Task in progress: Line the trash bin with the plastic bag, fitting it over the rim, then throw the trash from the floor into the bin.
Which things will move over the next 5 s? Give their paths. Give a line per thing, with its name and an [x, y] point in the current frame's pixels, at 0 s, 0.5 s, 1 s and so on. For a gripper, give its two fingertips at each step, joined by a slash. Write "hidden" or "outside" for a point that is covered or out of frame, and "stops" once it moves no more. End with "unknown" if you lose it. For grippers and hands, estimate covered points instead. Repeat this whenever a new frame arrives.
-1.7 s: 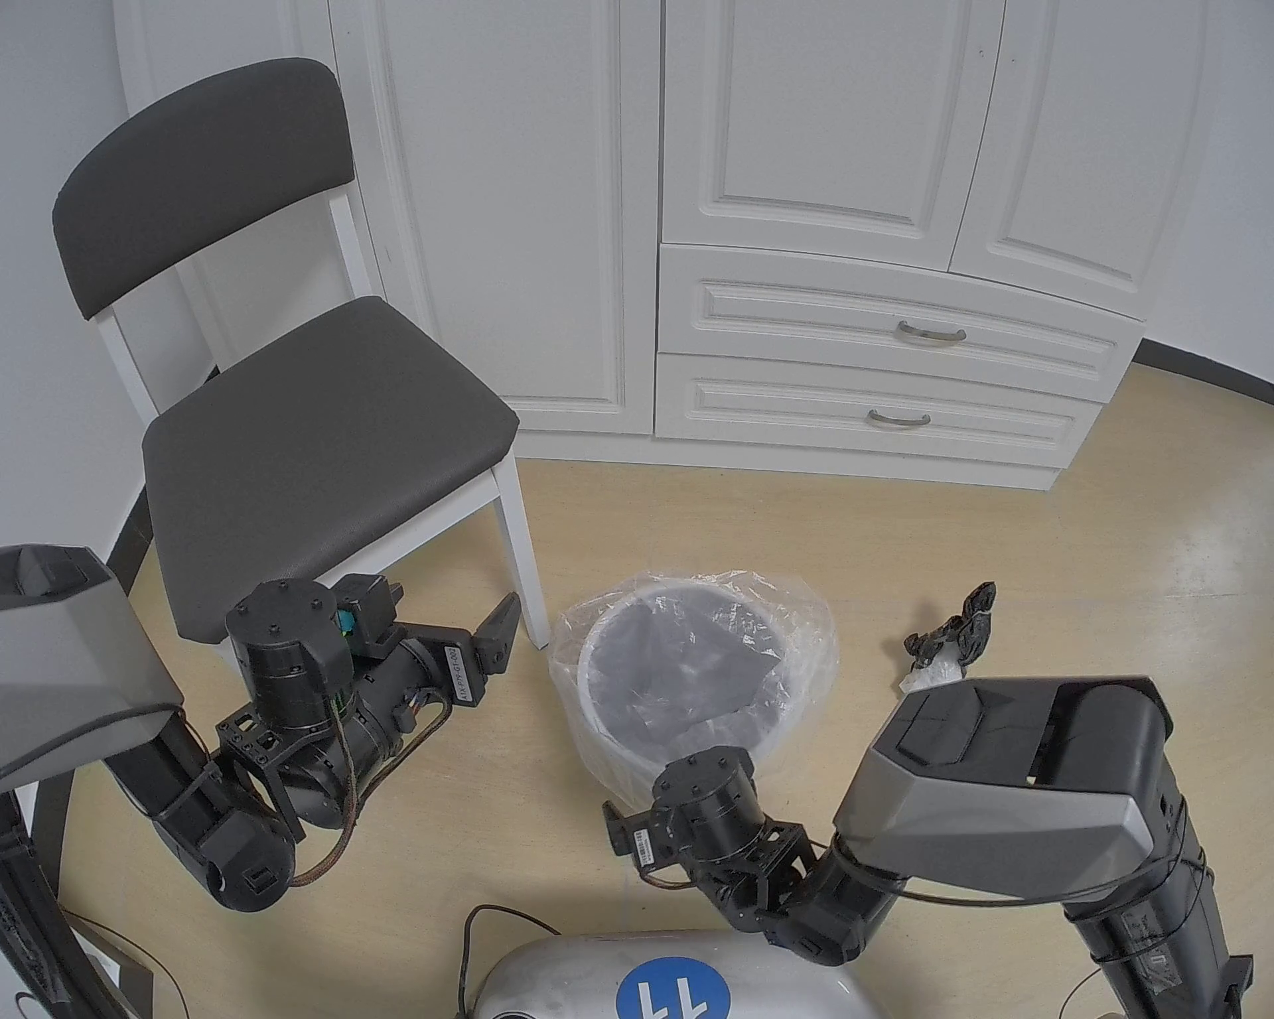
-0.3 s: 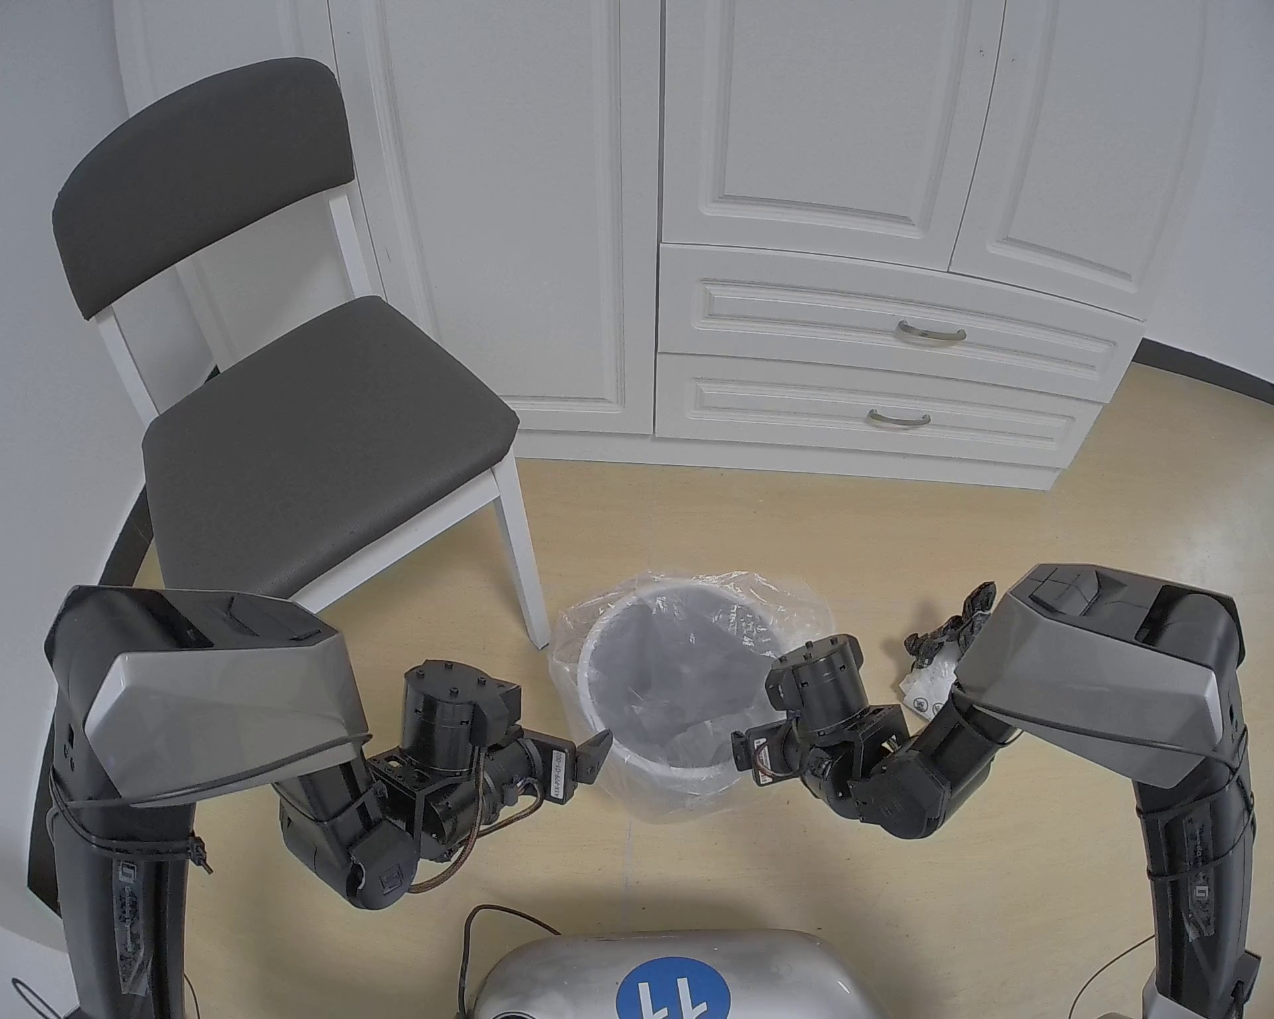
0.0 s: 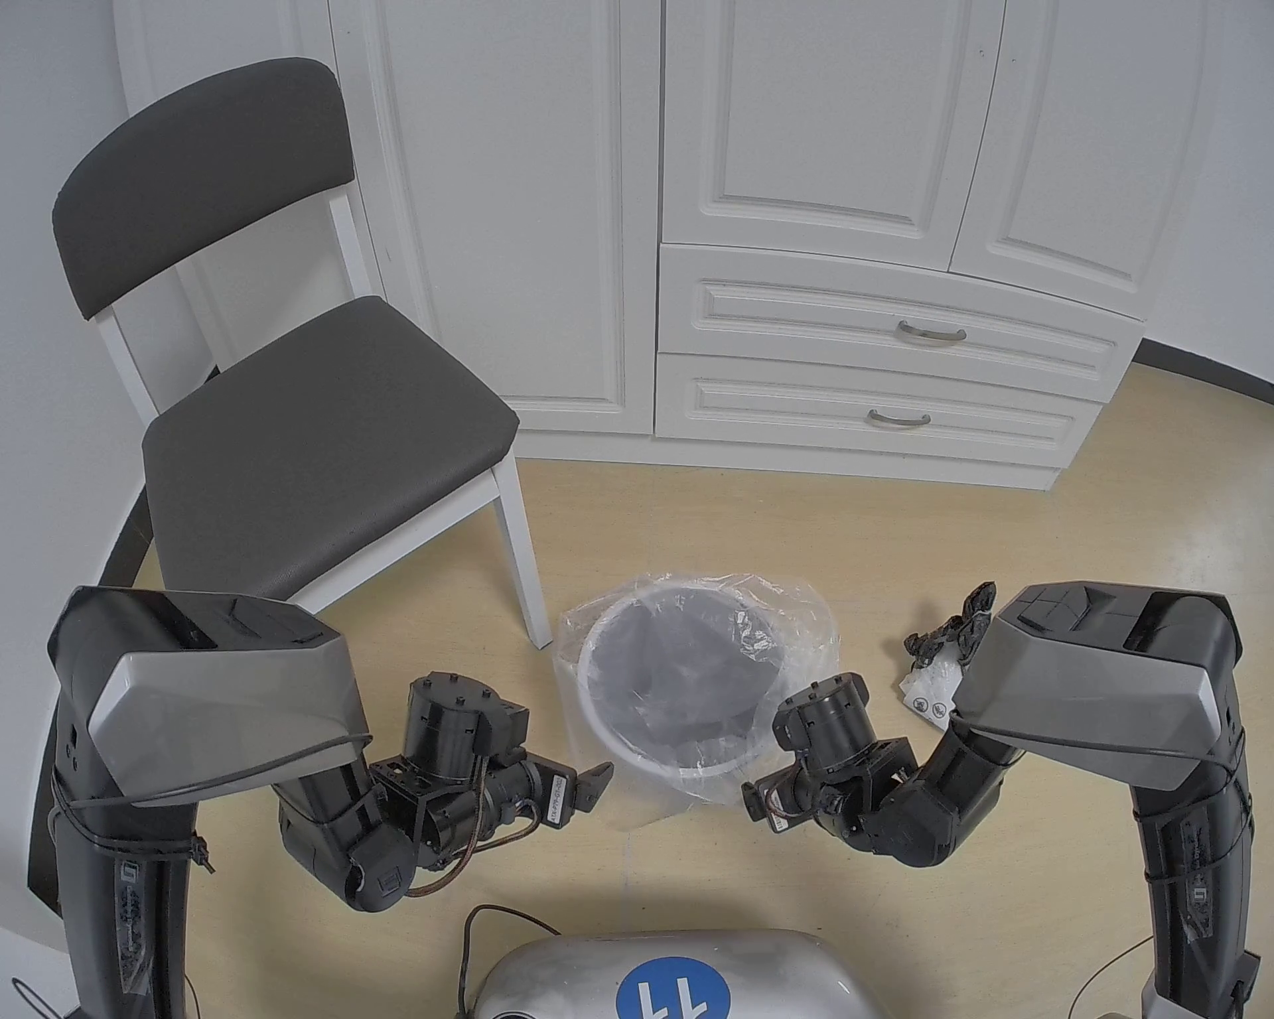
grey trash bin with white rim: [681, 689] [681, 689] [681, 689] [681, 689] [681, 689] [681, 689] [681, 689] [670, 701] [671, 719] [679, 730] [687, 730]
clear plastic bag: [693, 693] [693, 696] [693, 697] [692, 695] [690, 695] [689, 695] [687, 695] [676, 704] [682, 721] [690, 732] [695, 731]
robot's left gripper: [516, 733]/[606, 765] [511, 758]/[599, 798] [502, 734]/[591, 771] [545, 703]/[636, 733] [517, 732]/[605, 760] [511, 713]/[598, 739] [528, 704]/[613, 724] [508, 707]/[589, 723] [496, 680]/[576, 690] [510, 684]/[592, 697] [528, 688]/[612, 704]
robot's right gripper: [753, 785]/[837, 747] [755, 816]/[836, 771] [704, 839]/[787, 804] [650, 855]/[737, 826] [711, 752]/[803, 724] [729, 700]/[821, 681] [731, 689]/[822, 676] [732, 694]/[822, 681] [753, 676]/[839, 668] [775, 678]/[862, 662] [744, 736]/[831, 707]

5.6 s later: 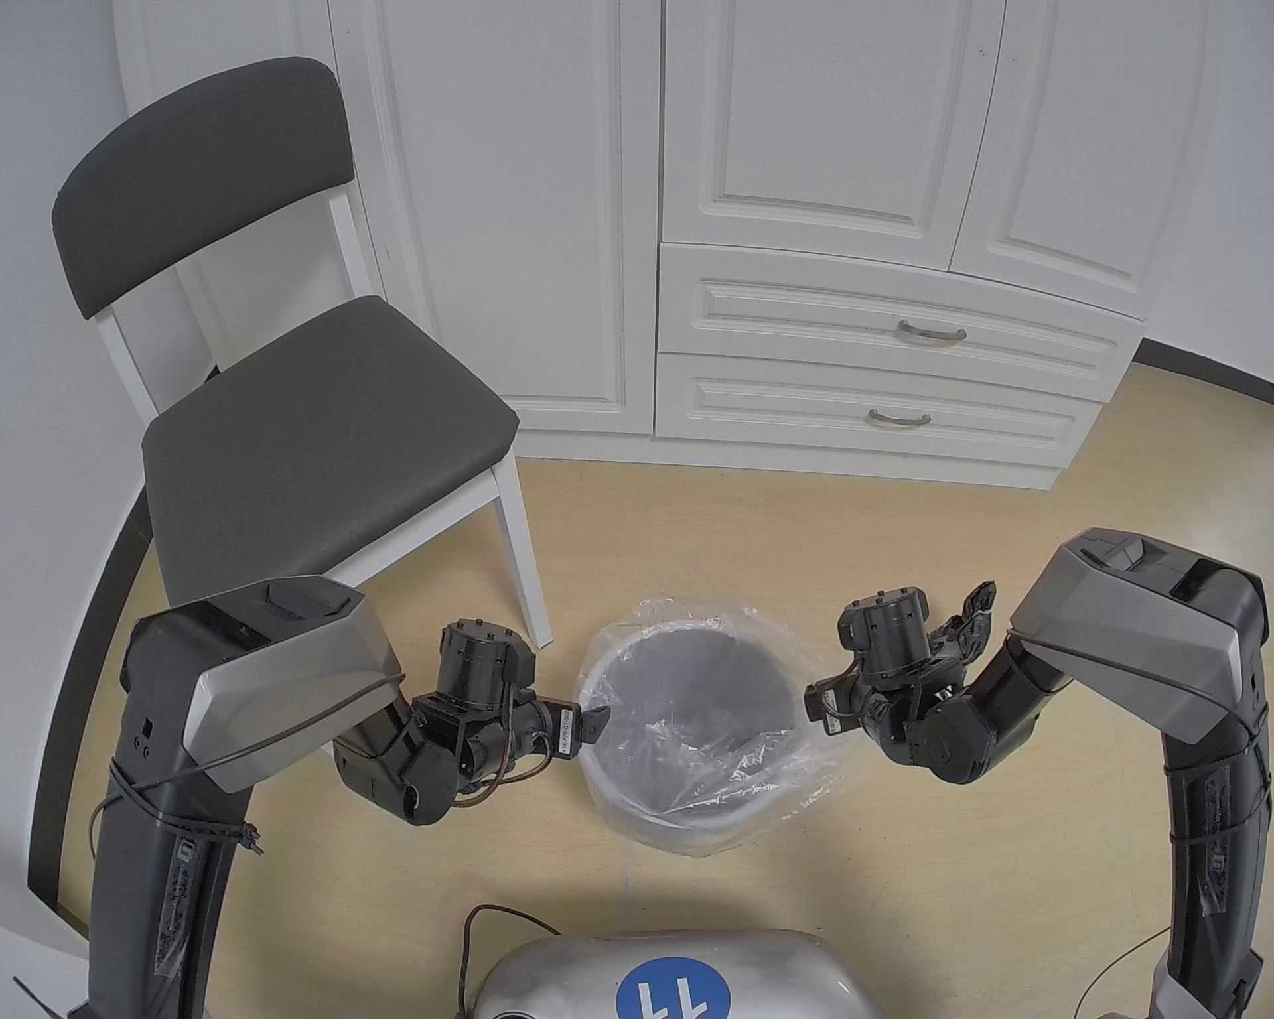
clear plastic bag: [707, 726] [711, 734] [705, 738] [691, 730] [683, 736] stops
robot's left gripper: [521, 693]/[604, 709] [521, 694]/[604, 710] [520, 696]/[603, 712] [500, 685]/[582, 698] [489, 681]/[570, 695] [488, 686]/[570, 700] [508, 681]/[592, 699] [546, 703]/[636, 721] [534, 746]/[621, 779] stops
robot's right gripper: [817, 688]/[901, 662] [817, 673]/[903, 651] [832, 723]/[909, 696] [800, 682]/[874, 684] [795, 718]/[868, 725] [801, 711]/[877, 721] [809, 684]/[892, 682] [707, 733]/[797, 719] [745, 799]/[830, 761] [745, 776]/[831, 737] [806, 695]/[891, 669]

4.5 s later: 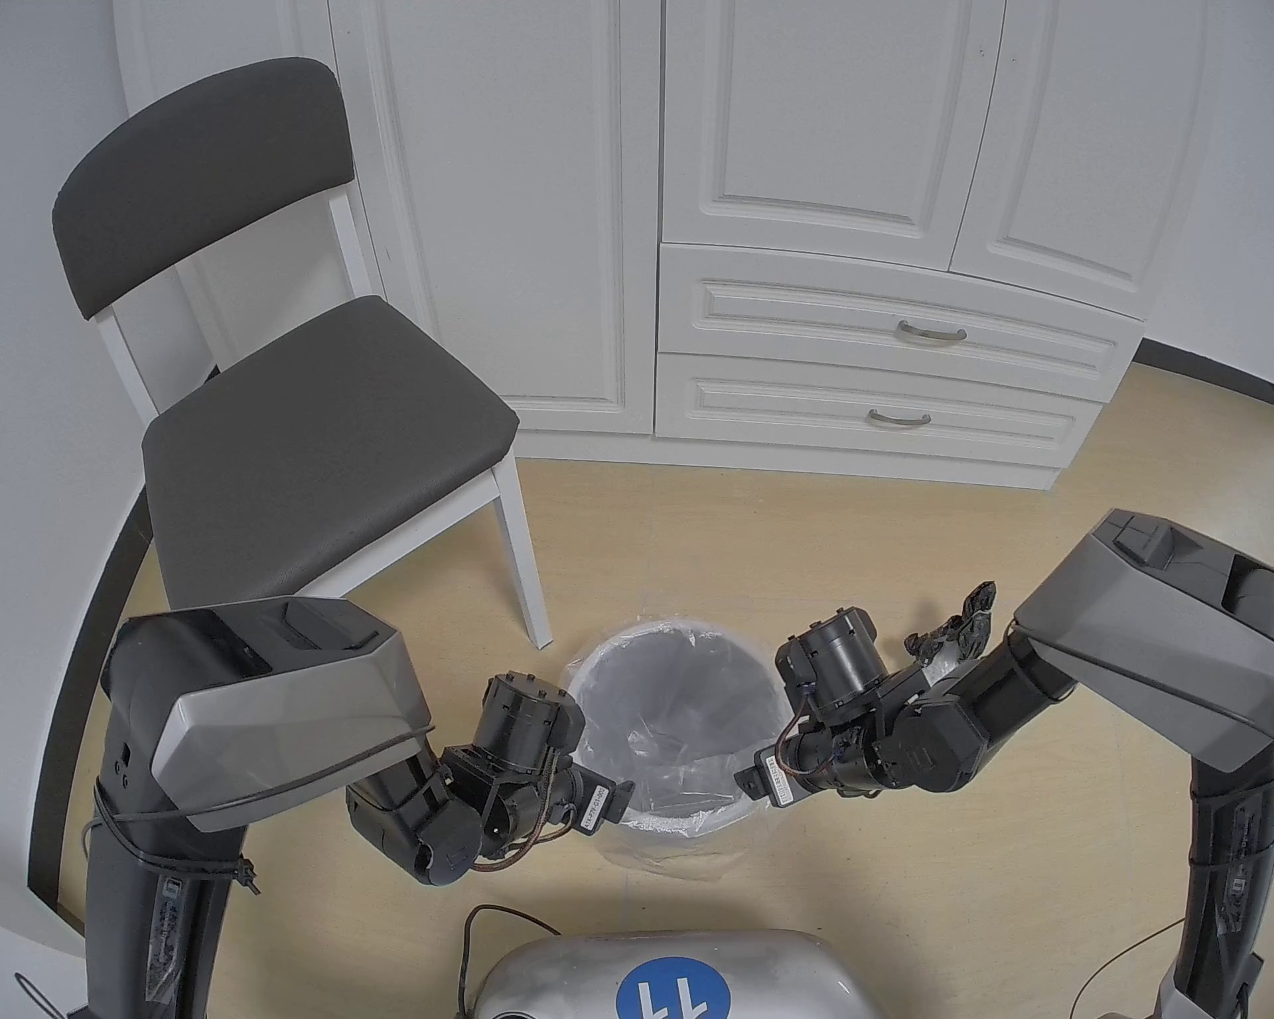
crumpled black and white trash: [946, 659] [946, 659] [946, 659] [946, 659] [946, 659] [948, 659] [961, 635] [946, 563] [774, 617] [669, 666] [668, 687]
robot's left gripper: [541, 743]/[627, 784] [540, 740]/[627, 784] [544, 771]/[624, 825] [544, 748]/[628, 808] [544, 731]/[630, 792] [540, 710]/[630, 771] [524, 672]/[621, 737] [397, 526]/[517, 594] [154, 372]/[269, 413] [35, 337]/[129, 363] [27, 335]/[119, 359]
robot's right gripper: [745, 776]/[831, 737] [806, 695]/[891, 669] [877, 573]/[950, 576] [929, 604]/[988, 622] [947, 615]/[1002, 635] [970, 630]/[975, 632] [981, 606]/[984, 607] [959, 539]/[963, 538] [790, 529]/[796, 528] [679, 677]/[685, 676] [689, 684]/[694, 683]

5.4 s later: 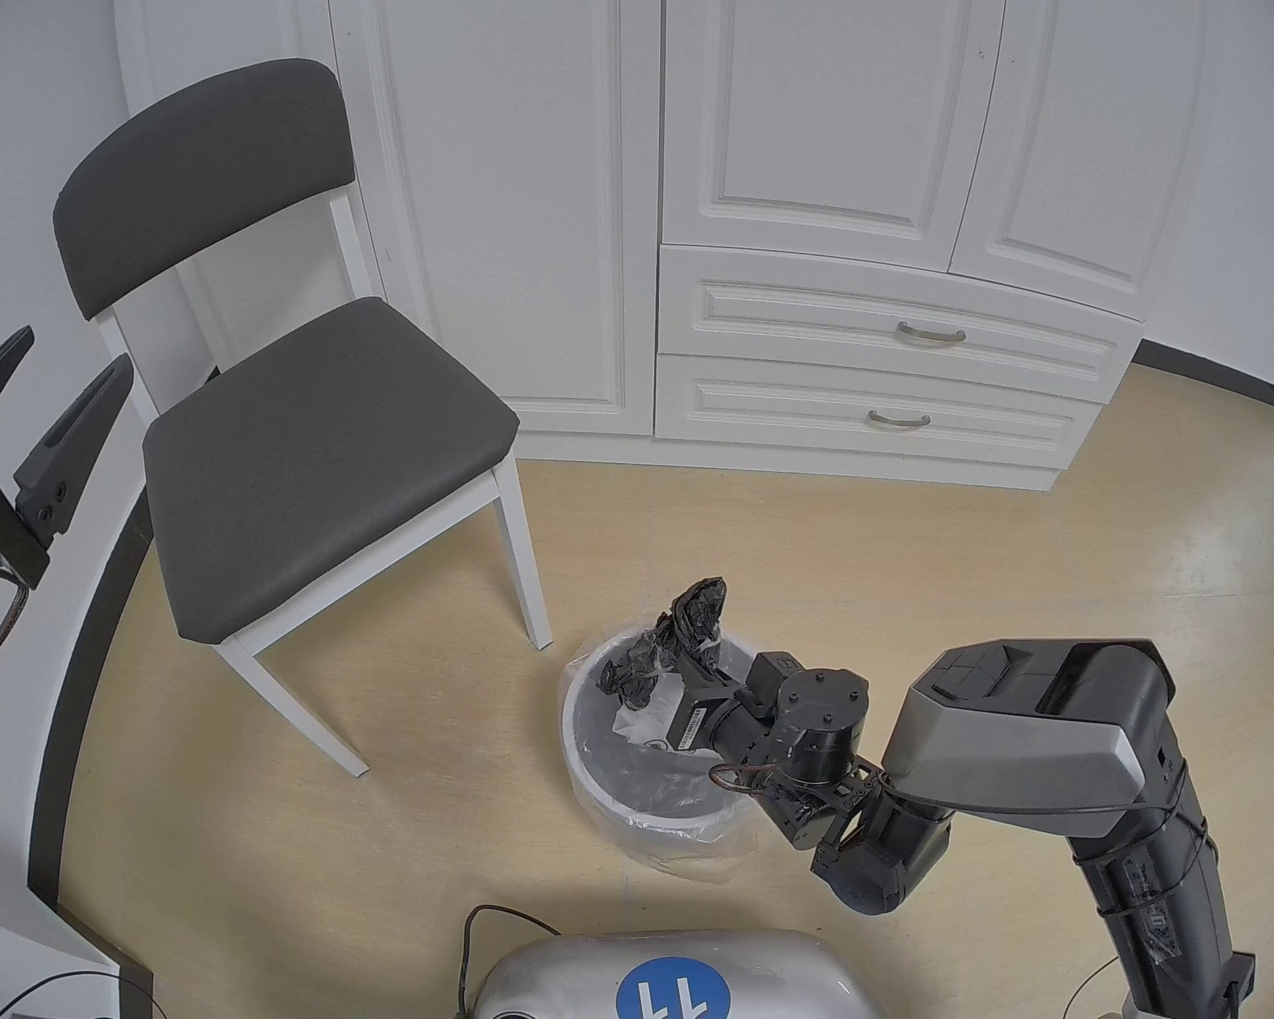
crumpled black and white trash: [663, 667] [675, 701] [673, 722] [669, 739] [659, 742] [649, 745] stops
robot's left gripper: [27, 337]/[120, 362] [28, 338]/[121, 364] [30, 340]/[123, 367] [30, 340]/[124, 367] [31, 340]/[124, 367] [50, 363]/[148, 405] [47, 472]/[147, 527] outside/[9, 587] outside outside outside
robot's right gripper: [686, 658]/[690, 658] [694, 695]/[698, 695] [693, 735]/[698, 734] [685, 745]/[709, 741] [652, 750]/[736, 737] [691, 740]/[780, 697] [958, 641]/[1049, 601] [1157, 486]/[1238, 498] outside outside outside

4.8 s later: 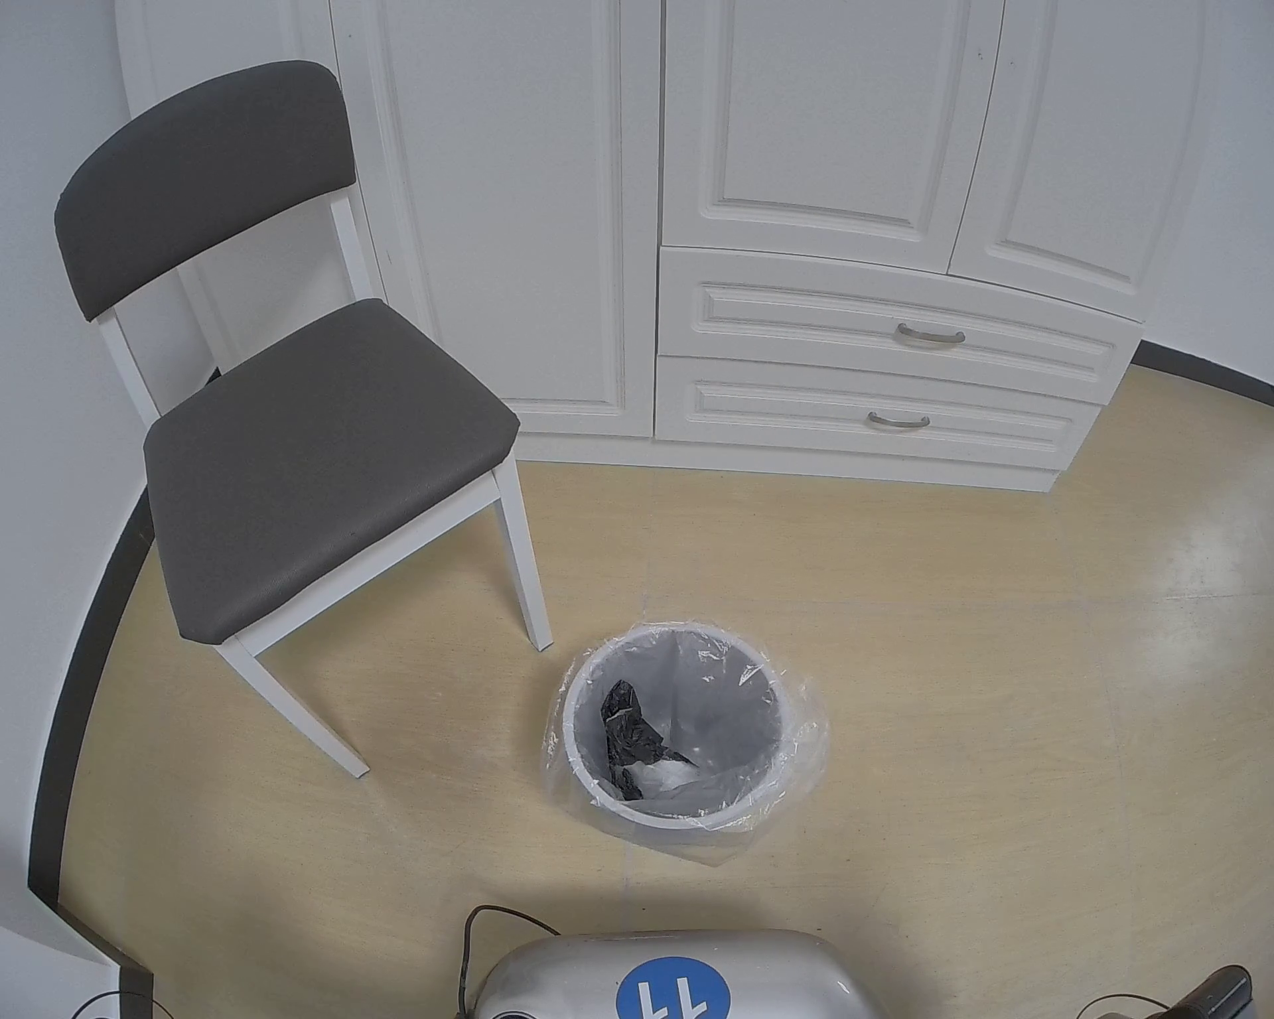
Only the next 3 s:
robot's left gripper: outside outside outside [34, 840]/[122, 879] [63, 858]/[157, 908] stops
robot's right gripper: outside outside outside outside [1255, 806]/outside [1185, 869]/[1257, 814] [1186, 867]/[1254, 820]

